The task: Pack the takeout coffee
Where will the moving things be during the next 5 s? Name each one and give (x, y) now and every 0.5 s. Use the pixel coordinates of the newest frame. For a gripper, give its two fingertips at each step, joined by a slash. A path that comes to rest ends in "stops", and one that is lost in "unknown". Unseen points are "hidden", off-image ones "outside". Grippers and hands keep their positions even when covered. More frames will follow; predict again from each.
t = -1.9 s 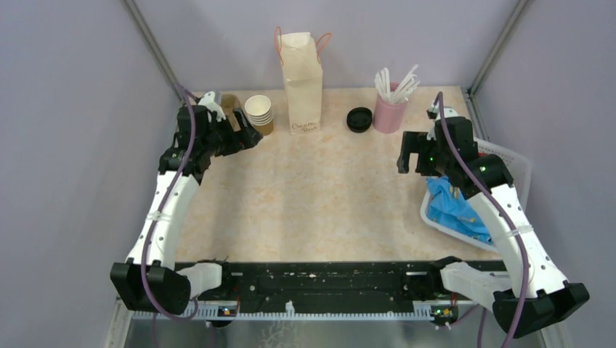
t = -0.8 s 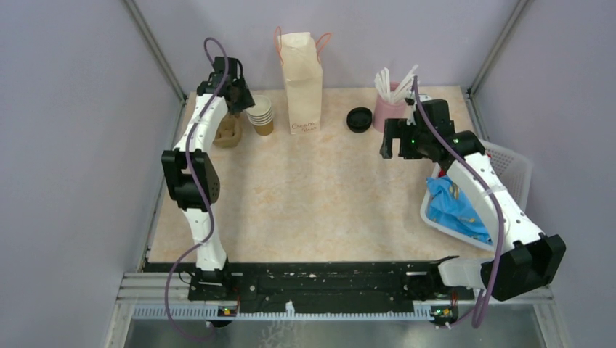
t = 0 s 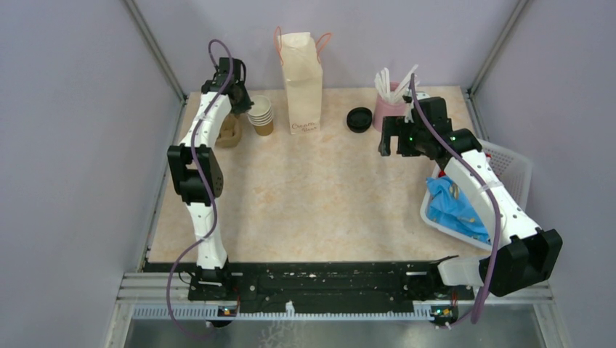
brown paper cup: (259, 110) (259, 110) (259, 110) (259, 110) (259, 110) (259, 110) (266, 122) (273, 135) (281, 147) (297, 171) (315, 196)
robot's left gripper: (245, 111)/(247, 110) (244, 104)/(244, 104) (243, 109)/(248, 107) (245, 109)/(247, 109) (245, 108)/(245, 108) (245, 108)/(245, 108) (242, 106)/(242, 106) (234, 93)/(234, 93) (261, 138)/(261, 138) (309, 192)/(309, 192) (313, 198)/(313, 198)
robot's right gripper: (380, 148)/(409, 147) (380, 148)/(409, 147) (380, 148)/(408, 147) (379, 148)/(408, 147) (379, 148)/(407, 147) (379, 148)/(407, 147) (379, 148)/(407, 147) (379, 148)/(408, 147) (377, 165)/(405, 166) (378, 185)/(404, 189) (379, 155)/(403, 166)

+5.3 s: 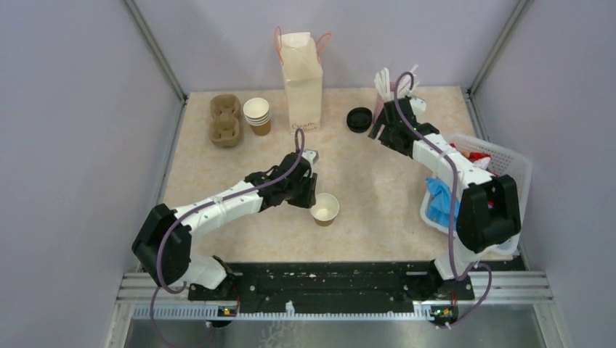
black plastic lid: (359, 118) (359, 118) (359, 118) (359, 119) (359, 119) (359, 120) (358, 121) (358, 122) (343, 137) (320, 163) (314, 167)
robot's left gripper: (308, 200)/(315, 202) (284, 168)/(310, 174) (272, 154)/(298, 159) (266, 153)/(293, 157) (265, 152)/(292, 157) (264, 152)/(291, 156) (261, 153)/(288, 157) (260, 153)/(287, 156) (270, 157)/(296, 157) (291, 164)/(307, 161) (292, 165)/(300, 164)
robot's right gripper: (374, 135)/(396, 145) (361, 122)/(378, 131) (363, 117)/(373, 124) (367, 122)/(372, 125) (367, 119)/(371, 122) (369, 121)/(370, 123) (369, 122)/(369, 122) (370, 123)/(370, 124) (361, 131)/(361, 131) (334, 156)/(334, 156) (328, 159)/(328, 159)

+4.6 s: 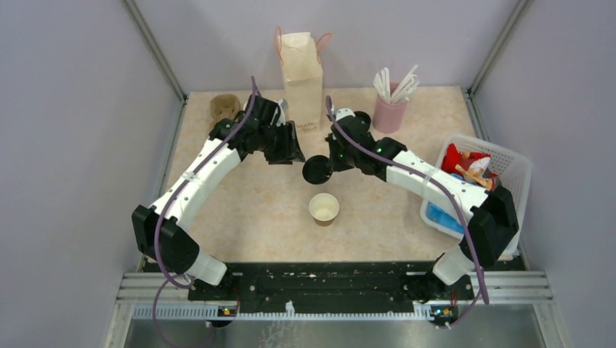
black plastic lid: (317, 169) (313, 166) (312, 163) (312, 160) (311, 153) (310, 143) (309, 133) (303, 134) (302, 134) (307, 132) (309, 133)
robot's left gripper: (293, 162)/(304, 159) (293, 168)/(300, 167) (298, 169)/(301, 168) (300, 168)/(300, 168) (299, 156)/(299, 156) (305, 141)/(305, 141) stops
robot's right gripper: (331, 161)/(331, 161) (326, 158)/(327, 158) (326, 157)/(326, 157) (326, 157)/(326, 157) (322, 144)/(348, 139) (331, 127)/(334, 131) (315, 133)/(313, 137) (309, 131)/(307, 136) stops

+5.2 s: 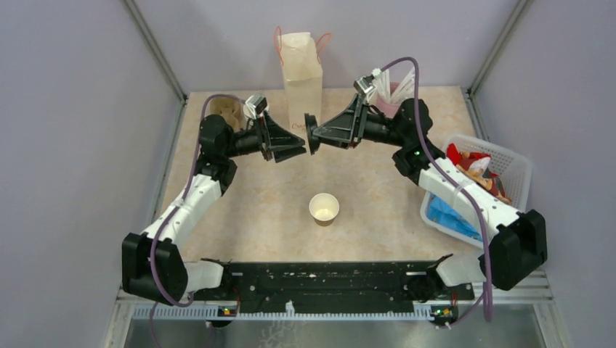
black plastic lid: (312, 134) (322, 169) (331, 200) (330, 202) (328, 203) stops
robot's left gripper: (305, 147)/(304, 140) (269, 182)/(284, 167) (255, 193)/(274, 181) (255, 193)/(274, 182) (256, 194)/(275, 182) stops
robot's right gripper: (313, 131)/(313, 136) (310, 183)/(332, 175) (321, 205)/(342, 191) (317, 210)/(337, 195) (315, 210)/(336, 195) (320, 194)/(346, 187) (318, 201)/(343, 194) (316, 204)/(340, 197) stops

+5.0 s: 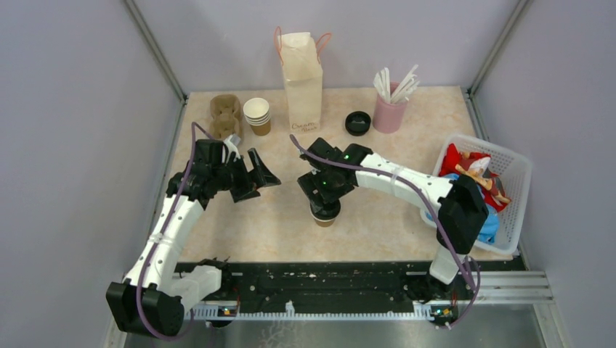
robot's left gripper: (260, 193)/(279, 182) (260, 193)/(279, 182) (261, 194)/(280, 183) (296, 204)/(307, 196) (305, 211)/(309, 208) stops
robot's right gripper: (316, 209)/(336, 197) (315, 211)/(336, 198) (314, 213)/(336, 198) (330, 189)/(351, 185) (335, 194)/(346, 197) (332, 195)/(341, 198) (332, 200)/(339, 202) (332, 204)/(338, 207) (338, 196)/(349, 202) (342, 201)/(347, 203) (341, 205)/(344, 207)

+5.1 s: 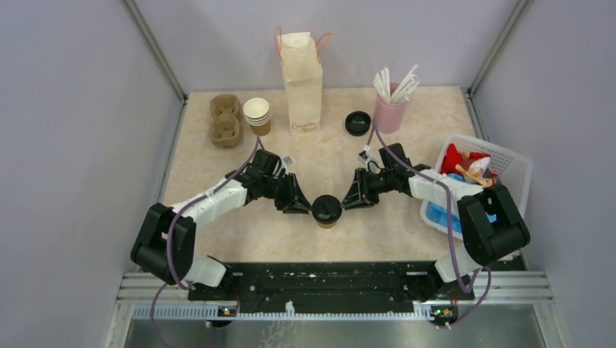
robot's left gripper: (309, 211)/(313, 209) (308, 212)/(312, 209) (301, 196)/(317, 190) (315, 195)/(324, 192) (308, 209)/(314, 207) (297, 207)/(308, 202) (297, 213)/(304, 209) stops
robot's right gripper: (341, 206)/(344, 208) (341, 206)/(346, 208) (336, 207)/(350, 210) (331, 217)/(336, 219) (333, 206)/(339, 208) stops

